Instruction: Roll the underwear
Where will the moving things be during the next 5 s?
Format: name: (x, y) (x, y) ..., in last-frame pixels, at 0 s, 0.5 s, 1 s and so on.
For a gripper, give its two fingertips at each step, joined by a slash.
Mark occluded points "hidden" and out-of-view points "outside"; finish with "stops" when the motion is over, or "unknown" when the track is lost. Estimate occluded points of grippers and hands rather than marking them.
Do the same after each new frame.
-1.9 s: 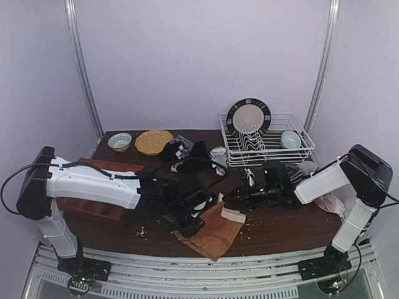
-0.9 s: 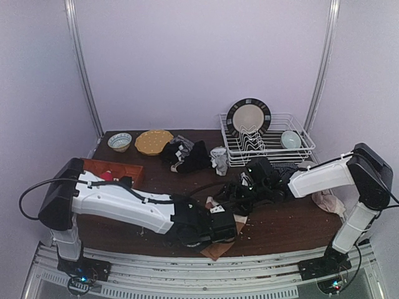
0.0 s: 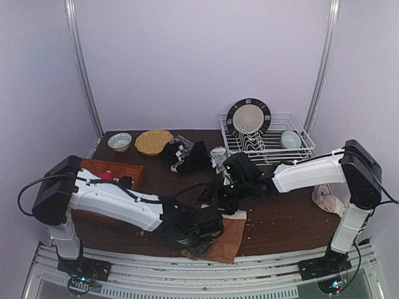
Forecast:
brown underwear with cream waistband: (217, 235) (217, 235) (217, 235) (217, 234) (221, 229) (221, 220) (216, 224) (217, 219) (219, 220) (221, 225) (224, 226)
left gripper: (195, 256)/(206, 250) (185, 249)/(196, 240) (168, 242)/(178, 227) (182, 247)/(193, 238) (199, 250)/(210, 246) (205, 244)/(211, 237) (175, 216)/(178, 209) (189, 213)/(192, 207) (192, 217)/(195, 212) (190, 227)/(194, 222) (176, 245)/(189, 235)
right gripper: (199, 201)/(207, 207) (200, 210)/(210, 215) (198, 215)/(209, 218) (222, 217)/(232, 221) (231, 208)/(238, 212) (216, 192)/(222, 193) (205, 226)/(216, 239) (210, 247)/(219, 254) (220, 252)/(228, 258) (232, 250)/(241, 258) (240, 248)/(250, 256)

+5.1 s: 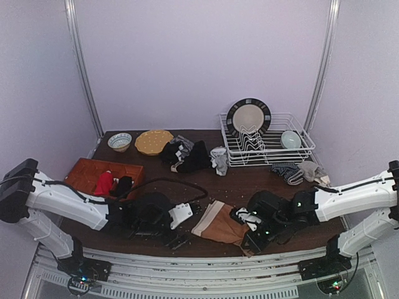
brown underwear with cream waistband: (224, 226) (227, 228) (228, 228) (226, 229) (219, 231) (215, 230) (216, 224) (217, 220) (215, 222) (217, 225) (223, 231)
left gripper: (172, 249)/(187, 239) (189, 245)/(198, 242) (190, 243)/(200, 239) (189, 242)/(199, 238) (186, 241)/(193, 240) (186, 237)/(191, 236) (192, 227)/(196, 225) (195, 220)/(199, 218) (191, 222)/(195, 220) (190, 226)/(194, 224) (192, 227)/(196, 224)
right gripper: (242, 248)/(252, 255) (245, 249)/(256, 256) (245, 249)/(255, 256) (242, 248)/(252, 254) (235, 245)/(243, 249) (231, 240)/(238, 243) (232, 231)/(238, 234) (233, 226)/(239, 229) (231, 232)/(241, 238) (237, 242)/(245, 249) (241, 248)/(252, 254)

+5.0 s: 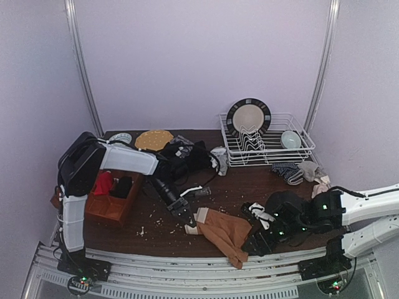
left gripper: (192, 227)/(196, 224) (192, 226)/(196, 224) (194, 223)/(198, 221) (197, 217)/(201, 215) (199, 215)/(203, 212) (200, 213)/(206, 209) (200, 207)/(205, 204) (202, 209)/(207, 206) (208, 216)/(215, 213) (211, 210)/(217, 208) (212, 209)/(219, 206)
right gripper: (242, 249)/(252, 255) (222, 242)/(233, 251) (212, 240)/(220, 248) (215, 235)/(218, 238) (213, 233)/(216, 236) (212, 232)/(214, 235) (212, 231)/(214, 234) (215, 232)/(217, 235) (216, 232)/(219, 235) (222, 228)/(227, 233) (232, 240)/(242, 247)

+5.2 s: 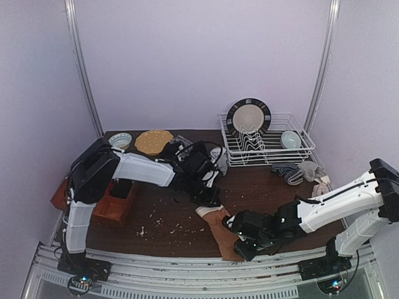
brown underwear with cream waistband: (223, 232) (223, 231) (223, 229) (222, 223) (221, 218) (220, 217) (219, 217) (222, 217) (221, 217) (224, 220) (225, 221)
left gripper: (213, 207)/(220, 205) (211, 209)/(217, 206) (208, 210)/(215, 208) (199, 210)/(206, 206) (201, 200)/(207, 195) (204, 201)/(211, 197) (198, 214)/(205, 211) (201, 240)/(207, 235) (200, 231)/(205, 225) (204, 222)/(210, 217) (197, 222)/(203, 217)
right gripper: (236, 251)/(247, 260) (235, 250)/(245, 260) (234, 249)/(243, 259) (234, 240)/(244, 251) (234, 237)/(244, 249) (238, 232)/(245, 244) (243, 218)/(249, 229) (232, 202)/(236, 211) (225, 220)/(233, 225) stops

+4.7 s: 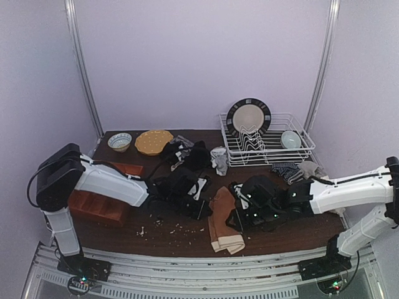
brown underwear with cream waistband: (225, 221) (225, 221) (223, 221) (207, 220) (206, 216) (209, 213) (211, 211) (212, 209) (213, 208) (215, 210) (226, 220)
left gripper: (206, 218)/(212, 213) (188, 227)/(193, 221) (187, 228)/(193, 223) (177, 222)/(183, 216) (163, 221)/(170, 212) (160, 222)/(166, 213) (160, 224)/(166, 215) (160, 226)/(167, 217) (161, 226)/(167, 217) (163, 225)/(170, 217) (169, 222)/(177, 214)
right gripper: (226, 222)/(237, 230) (226, 216)/(234, 222) (225, 233)/(235, 237) (212, 228)/(222, 233) (193, 239)/(206, 248) (189, 244)/(204, 253) (192, 244)/(208, 253) (194, 243)/(210, 252) (193, 239)/(208, 247) (198, 236)/(210, 243) (214, 237)/(221, 240)

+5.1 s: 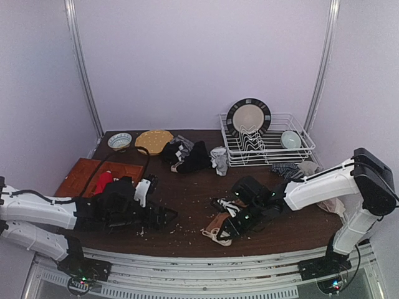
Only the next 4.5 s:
brown underwear with cream waistband: (228, 221) (235, 219) (237, 224) (238, 225) (239, 226) (237, 229) stops
left gripper: (170, 222)/(178, 214) (200, 232)/(210, 227) (213, 245)/(216, 237) (219, 247)/(222, 238) (223, 245)/(225, 238) (223, 247)/(227, 243) (223, 249)/(228, 246) (222, 247)/(227, 244) (219, 245)/(225, 241) (210, 233)/(216, 230)
right gripper: (217, 237)/(223, 240) (224, 234)/(228, 237) (226, 238)/(230, 241) (227, 240)/(231, 243) (227, 241)/(232, 244) (233, 243)/(241, 249) (238, 250)/(251, 259) (236, 264)/(253, 273) (230, 267)/(246, 274) (232, 256)/(248, 266)

